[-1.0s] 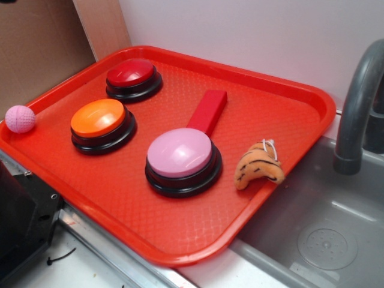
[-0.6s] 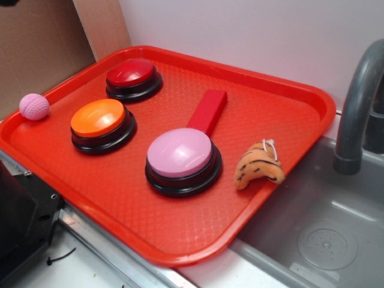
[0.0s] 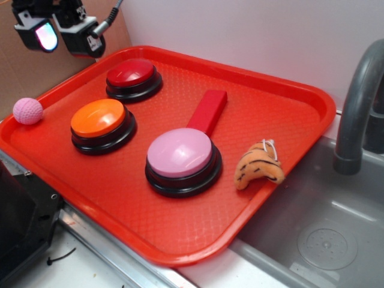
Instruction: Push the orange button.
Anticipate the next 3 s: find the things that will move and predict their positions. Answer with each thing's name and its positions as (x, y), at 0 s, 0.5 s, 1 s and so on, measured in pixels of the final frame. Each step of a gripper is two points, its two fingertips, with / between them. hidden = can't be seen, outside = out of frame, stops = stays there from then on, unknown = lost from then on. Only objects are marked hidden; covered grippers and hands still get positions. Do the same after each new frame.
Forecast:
robot's right gripper: (56, 50)/(94, 52) (72, 80)/(109, 88) (85, 95)/(119, 106) (88, 104)/(121, 116) (81, 100)/(114, 111) (70, 83)/(104, 93) (50, 67)/(85, 76)

